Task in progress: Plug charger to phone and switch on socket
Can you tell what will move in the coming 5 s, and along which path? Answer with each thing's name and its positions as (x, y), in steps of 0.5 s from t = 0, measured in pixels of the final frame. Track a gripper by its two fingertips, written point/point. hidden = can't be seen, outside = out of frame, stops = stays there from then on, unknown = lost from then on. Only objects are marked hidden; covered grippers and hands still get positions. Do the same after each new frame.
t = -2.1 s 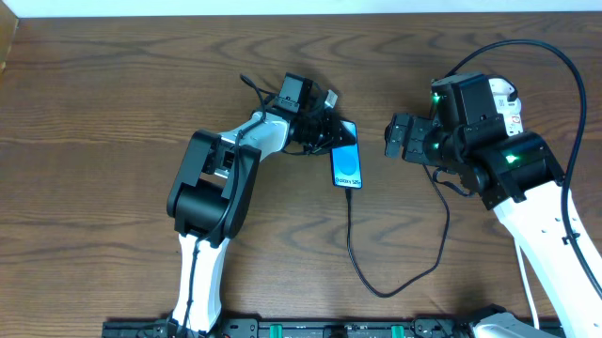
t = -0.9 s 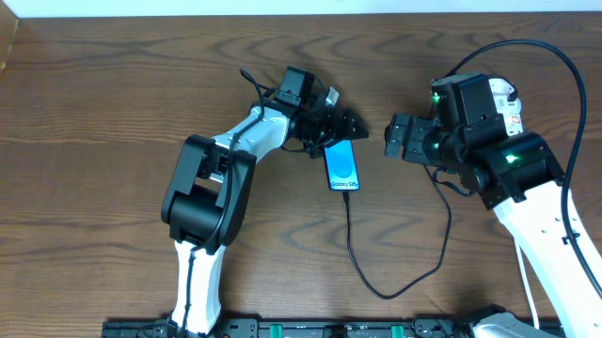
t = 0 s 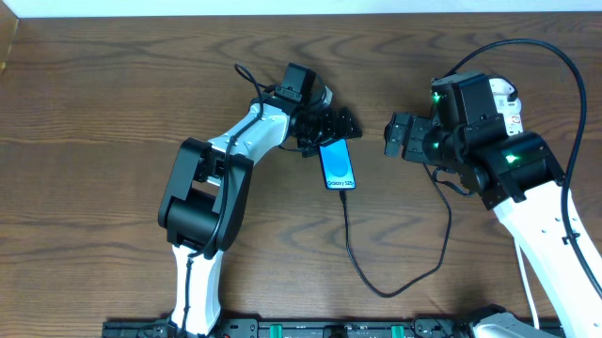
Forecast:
robot's left gripper: (329, 148)/(358, 135) (325, 149)/(356, 137) (325, 150)/(357, 138) (325, 151)/(359, 142) (324, 152)/(358, 142) (270, 143)/(309, 139) (228, 131)/(277, 129) stops
robot's right gripper: (388, 131)/(438, 140) (388, 131)/(438, 140) (388, 131)/(438, 140) (388, 131)/(438, 141) (388, 131)/(438, 141) (388, 131)/(438, 141) (388, 131)/(438, 141) (388, 131)/(438, 141) (411, 122)/(459, 136) (498, 98)/(542, 120) (493, 104)/(527, 114)

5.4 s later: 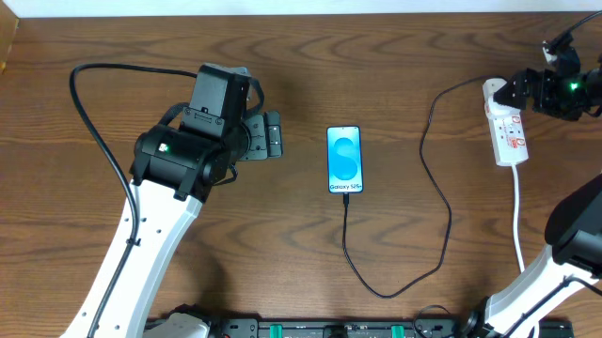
robot's right gripper: (497, 96)/(533, 105) (510, 111)/(544, 124) (503, 114)/(533, 124) (500, 101)/(526, 112) (499, 99)/(524, 113) (493, 100)/(519, 114) stops

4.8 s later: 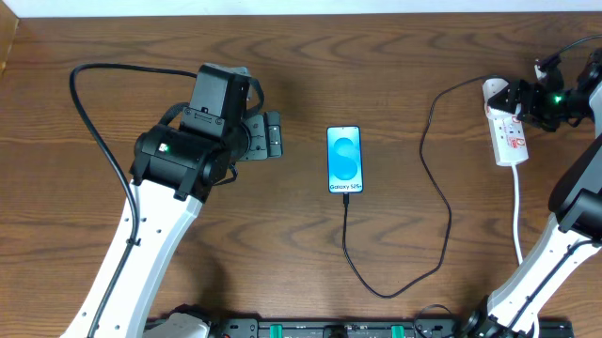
robot's left gripper: (225, 131)/(275, 129) (225, 131)/(275, 129) (225, 131)/(275, 129) (225, 131)/(275, 129) (225, 131)/(275, 129) (225, 131)/(275, 129) (225, 131)/(275, 129) (225, 131)/(275, 129) (225, 131)/(275, 129) (210, 145)/(260, 143) (184, 127)/(234, 124)
robot's right gripper: (490, 101)/(517, 115) (492, 100)/(517, 116) (491, 100)/(516, 116) (487, 101)/(513, 118) (485, 101)/(508, 121) (517, 94)/(551, 115) (548, 74)/(595, 94) stops

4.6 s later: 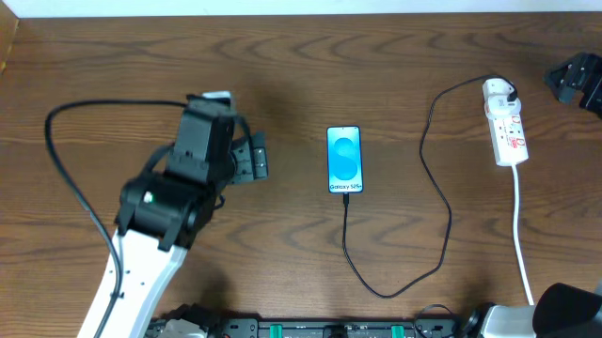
robot's left gripper: (207, 145)/(257, 143) (179, 123)/(230, 123) (154, 149)/(208, 152) (156, 177)/(206, 176) (164, 191)/(210, 189) (158, 193)/(204, 189) (158, 194)/(203, 188) (164, 192)/(210, 188) stops

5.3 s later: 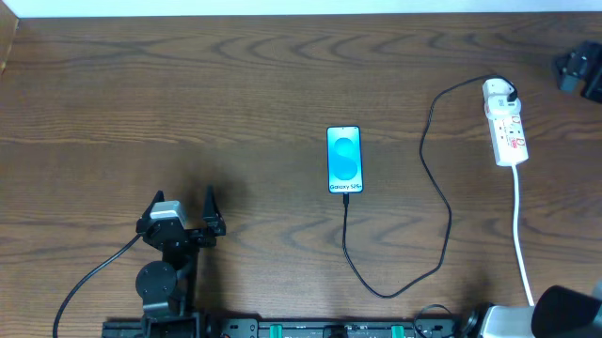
robot's right gripper: (552, 56)/outside (494, 61)/(552, 57) (463, 137)/(517, 131) (455, 175)/(506, 172) (458, 185)/(510, 186) (453, 186)/(505, 186) (452, 186)/(504, 186) (442, 190)/(495, 183) stops

